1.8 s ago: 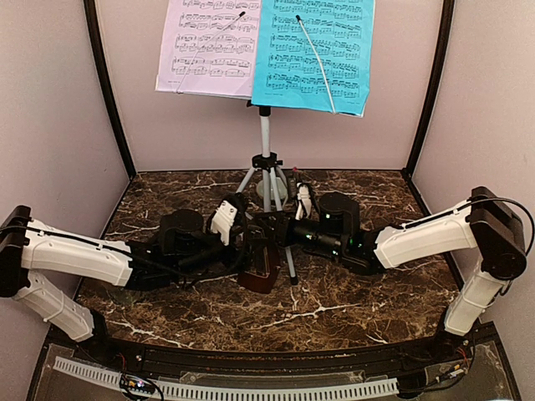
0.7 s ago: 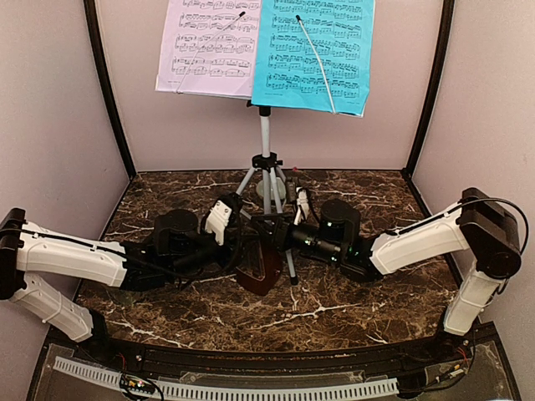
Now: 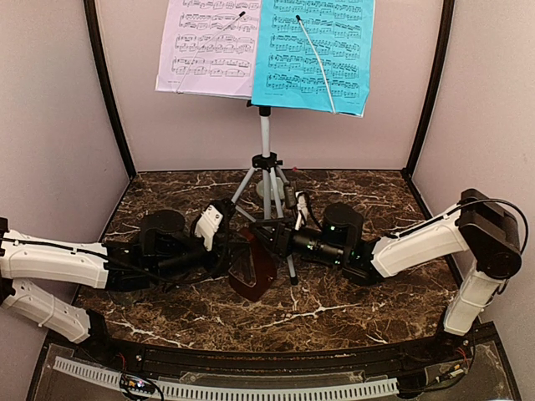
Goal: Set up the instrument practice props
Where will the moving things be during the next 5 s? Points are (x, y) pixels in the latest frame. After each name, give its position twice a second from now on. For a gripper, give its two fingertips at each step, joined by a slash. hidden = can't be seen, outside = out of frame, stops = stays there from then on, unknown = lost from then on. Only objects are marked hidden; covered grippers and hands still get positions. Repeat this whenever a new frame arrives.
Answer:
clear plastic metronome cover: (243, 264) (240, 267) (238, 268) (238, 269) (236, 270) (234, 269) (230, 271) (205, 252) (196, 274) (191, 285) (191, 282)
robot's left gripper: (237, 234)/(248, 245) (239, 234)/(250, 246) (238, 235)/(248, 247) (237, 236)/(248, 247) (234, 238)/(244, 250) (232, 239)/(242, 252) (227, 242)/(236, 258) (198, 214)/(209, 221) (193, 250)/(205, 254) (192, 256)/(203, 259) (188, 252)/(207, 256)
robot's right gripper: (253, 229)/(258, 227) (267, 259)/(280, 255) (258, 233)/(273, 228) (240, 237)/(254, 236) (243, 236)/(252, 237) (242, 238)/(250, 236) (244, 232)/(252, 230) (240, 235)/(250, 231) (238, 233)/(250, 228) (235, 233)/(251, 225) (234, 241)/(258, 229)

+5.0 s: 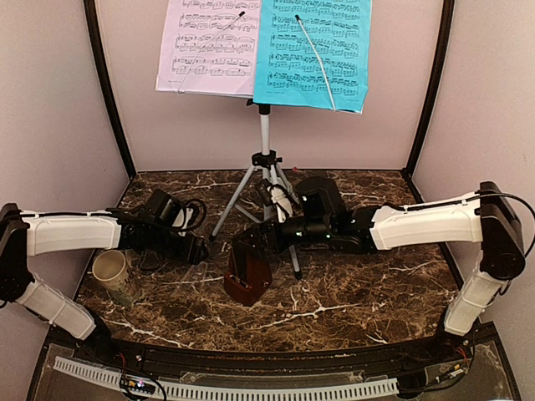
robot's left gripper: (188, 250)/(207, 255) (195, 245)/(211, 249) (205, 249)/(218, 252) (215, 265)/(227, 269) (215, 262)/(227, 266) (210, 251)/(224, 256) (208, 248)/(222, 252) (206, 246)/(220, 251) (203, 243)/(217, 248) (192, 224)/(206, 228) (176, 212)/(191, 212)
robot's right gripper: (235, 241)/(259, 228) (256, 263)/(271, 252) (264, 277)/(270, 273) (264, 267)/(270, 264) (260, 259)/(276, 250) (249, 269)/(270, 253) (229, 250)/(260, 232) (242, 241)/(270, 227) (257, 240)/(278, 230) (275, 248)/(287, 243) (292, 249)/(302, 245)

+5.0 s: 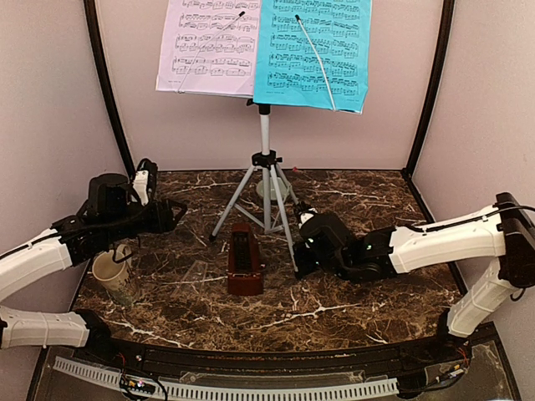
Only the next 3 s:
robot's left gripper: (169, 207)/(185, 207) (139, 188)/(155, 184) (150, 175)/(166, 172) (164, 184)/(187, 177) (147, 206)/(168, 192) (143, 213)/(164, 198) (143, 216)/(165, 201)
robot's right gripper: (295, 246)/(305, 243) (321, 212)/(332, 211) (347, 180)/(358, 181) (348, 170)/(372, 176) (338, 198)/(362, 202) (338, 204)/(361, 209) (340, 207)/(364, 211)

